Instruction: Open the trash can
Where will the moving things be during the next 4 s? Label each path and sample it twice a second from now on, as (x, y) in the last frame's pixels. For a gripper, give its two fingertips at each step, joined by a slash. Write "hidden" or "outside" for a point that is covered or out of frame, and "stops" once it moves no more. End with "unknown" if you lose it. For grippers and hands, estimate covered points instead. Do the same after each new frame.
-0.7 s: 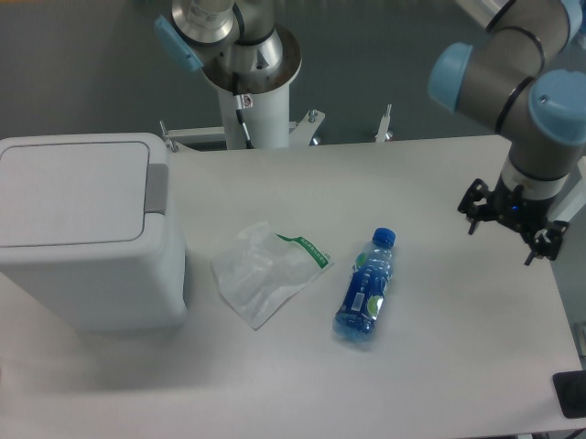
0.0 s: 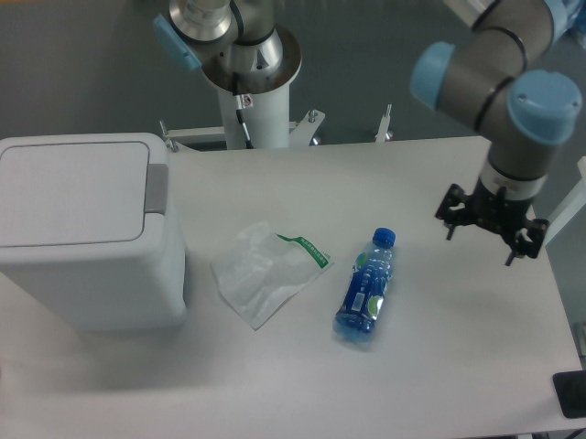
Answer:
gripper: (509, 263)/(456, 238) (413, 237)/(355, 216) (296, 229)/(235, 210) (240, 191)/(176, 168) (228, 201)/(166, 179) (227, 216)/(165, 196) (228, 217)/(168, 198) (238, 219)/(174, 198) (359, 225)/(298, 207)

